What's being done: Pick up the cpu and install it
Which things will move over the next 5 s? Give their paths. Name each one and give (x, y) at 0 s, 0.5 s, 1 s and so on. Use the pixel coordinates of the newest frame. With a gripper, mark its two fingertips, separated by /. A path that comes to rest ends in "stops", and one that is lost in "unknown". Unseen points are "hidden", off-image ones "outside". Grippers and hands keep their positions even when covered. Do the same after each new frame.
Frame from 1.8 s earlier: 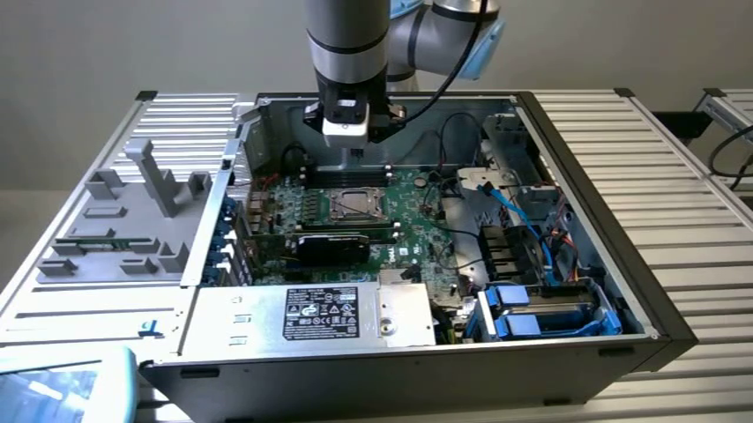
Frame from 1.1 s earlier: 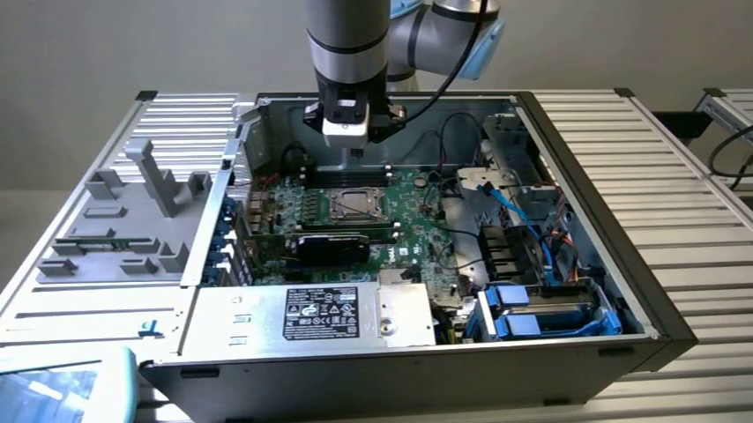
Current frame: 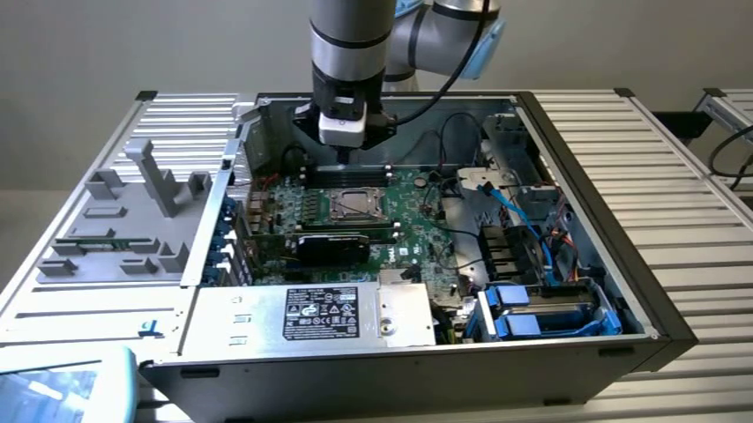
gripper: (341, 159)/(342, 159) (329, 160)/(331, 161) (328, 165)/(329, 165) (329, 169)/(330, 169) (328, 173)/(330, 173) (330, 175)/(331, 175) (331, 178)/(332, 178) (332, 181)/(333, 182) (332, 187)/(333, 187) (332, 193)/(333, 194) (334, 198)/(335, 198)

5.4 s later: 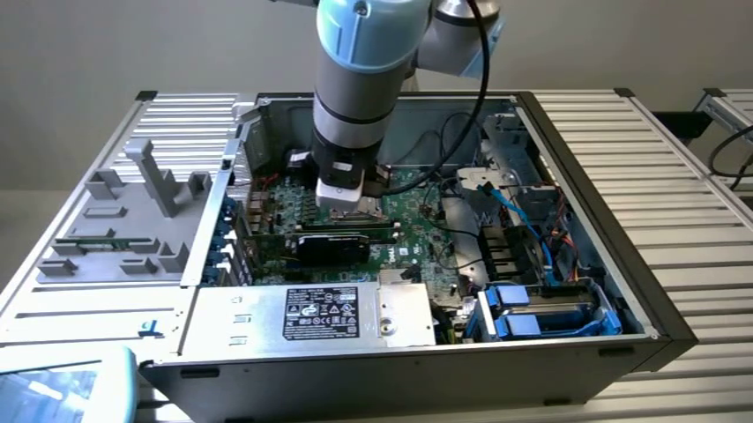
gripper: (334, 201)/(335, 201) (333, 203)/(334, 204) (332, 205)/(333, 205) (332, 207)/(333, 207) (330, 210)/(331, 210) (328, 213)/(329, 213) stops

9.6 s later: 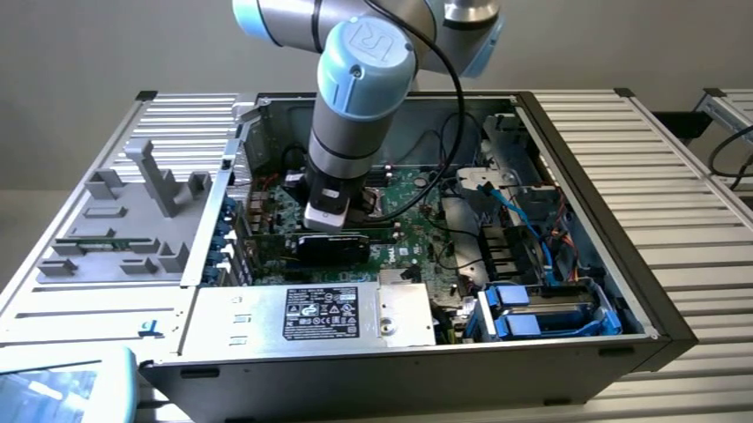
gripper: (323, 219)/(324, 219) (323, 217)/(324, 217) (323, 215)/(324, 216) (323, 215)/(324, 215) (323, 215)/(324, 216) (322, 210)/(323, 211) (321, 200)/(322, 200) (326, 194)/(327, 195) (334, 193)/(336, 193) (338, 194)/(340, 195) (341, 193)/(342, 193)

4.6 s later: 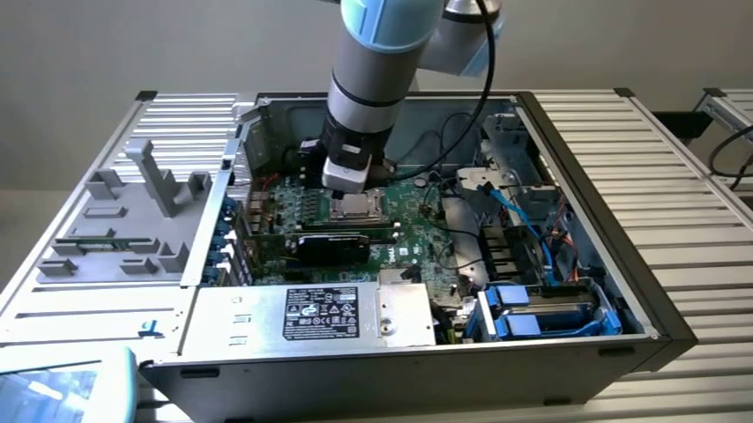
gripper: (339, 194)/(340, 194) (341, 192)/(343, 192) (347, 188)/(348, 188) (356, 182)/(358, 182) (364, 180)/(365, 180) (364, 180)/(365, 180) (364, 180)/(365, 180) (364, 180)/(365, 180) (369, 179)/(370, 180) (374, 179)/(375, 179) (377, 179)/(378, 179)

